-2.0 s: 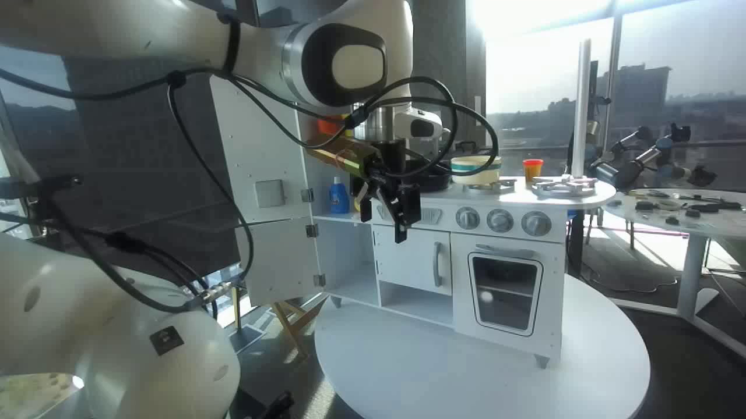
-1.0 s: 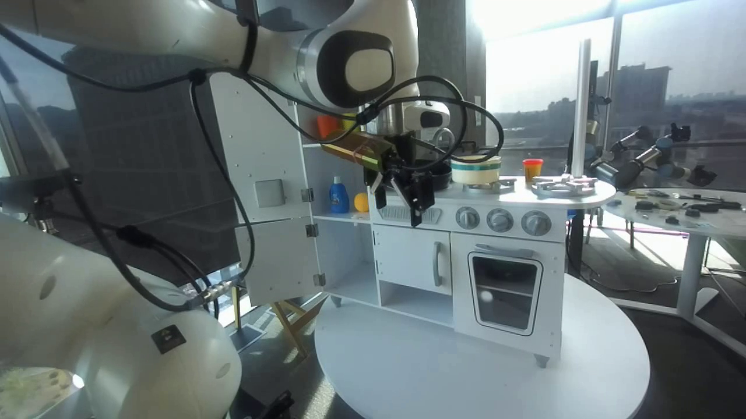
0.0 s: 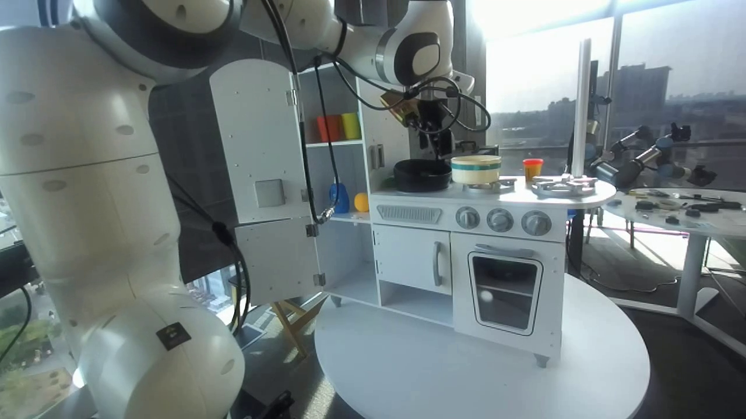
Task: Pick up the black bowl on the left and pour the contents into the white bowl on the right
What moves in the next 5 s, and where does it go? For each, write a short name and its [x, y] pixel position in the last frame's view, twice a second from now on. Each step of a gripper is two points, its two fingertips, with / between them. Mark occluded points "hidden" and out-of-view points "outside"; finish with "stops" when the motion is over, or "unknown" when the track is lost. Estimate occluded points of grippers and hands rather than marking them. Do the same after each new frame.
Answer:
black bowl: [422, 173] [422, 173] [422, 173] [421, 172] [419, 170] [418, 170] [415, 165] [414, 166] [420, 159] [431, 145] [453, 134]
gripper: [441, 166]/[425, 150] [426, 173]/[415, 157] [423, 184]/[414, 169] [419, 185]/[415, 178] [422, 180]/[421, 179] [421, 179]/[420, 177] [419, 172]/[418, 170] [419, 172]/[418, 170] [427, 161]/[426, 160] [439, 147]/[437, 146] [461, 121]/[460, 120]

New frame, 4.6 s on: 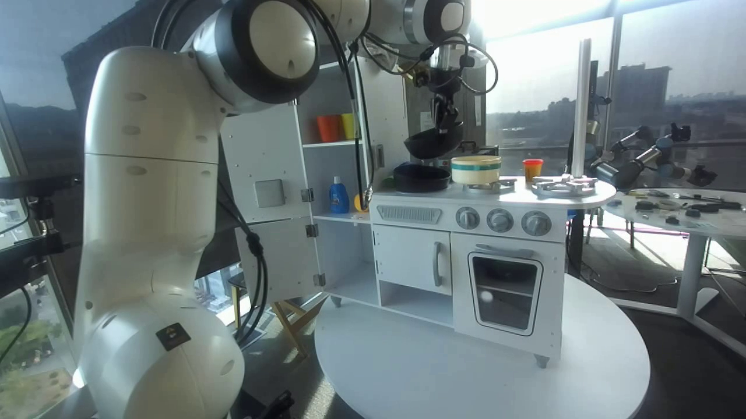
black bowl: [434, 142] [457, 132] [481, 121] [501, 114] [507, 118] [513, 122] [515, 123] [513, 121] [505, 122] stops
gripper: [442, 142]/[441, 141] [467, 117]/[466, 116] [495, 108]/[494, 107] [513, 113]/[512, 113] [529, 114]/[528, 114] [528, 119]/[526, 118] [529, 116]/[528, 116] [522, 109]/[520, 110] [509, 105]/[507, 106] [510, 104]/[509, 105] [512, 95]/[511, 96]

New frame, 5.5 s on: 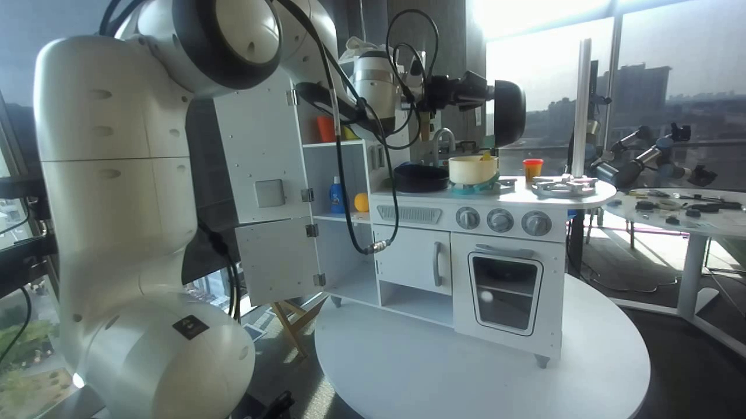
black bowl: [508, 113] [505, 117] [507, 104] [516, 89] [526, 97] [531, 114] [546, 127] [551, 147] [556, 154] [562, 155] [567, 159]
gripper: [504, 92]/[503, 93] [498, 95]/[498, 96] [499, 81]/[499, 83] [518, 71]/[517, 72] [535, 90]/[534, 89] [541, 116]/[540, 115] [556, 132]/[555, 131] [558, 149]/[557, 147] [564, 153]/[563, 152] [574, 153]/[573, 152] [579, 154]/[578, 153]

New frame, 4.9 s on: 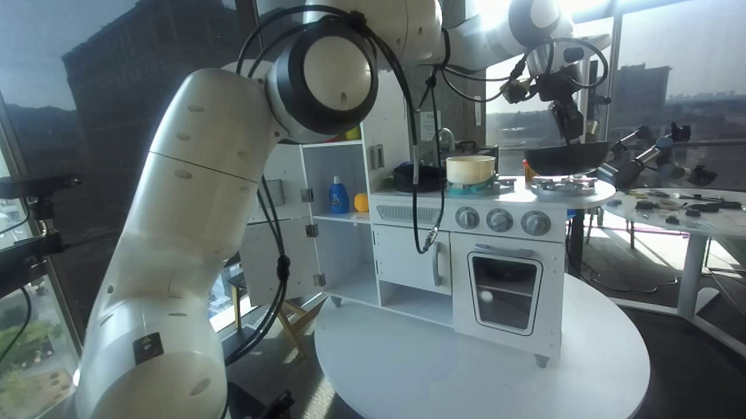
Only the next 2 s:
gripper: [578, 154]/[577, 153] [574, 152]/[568, 146] [557, 142]/[541, 132] [526, 131]/[503, 126] [494, 122]/[465, 122]

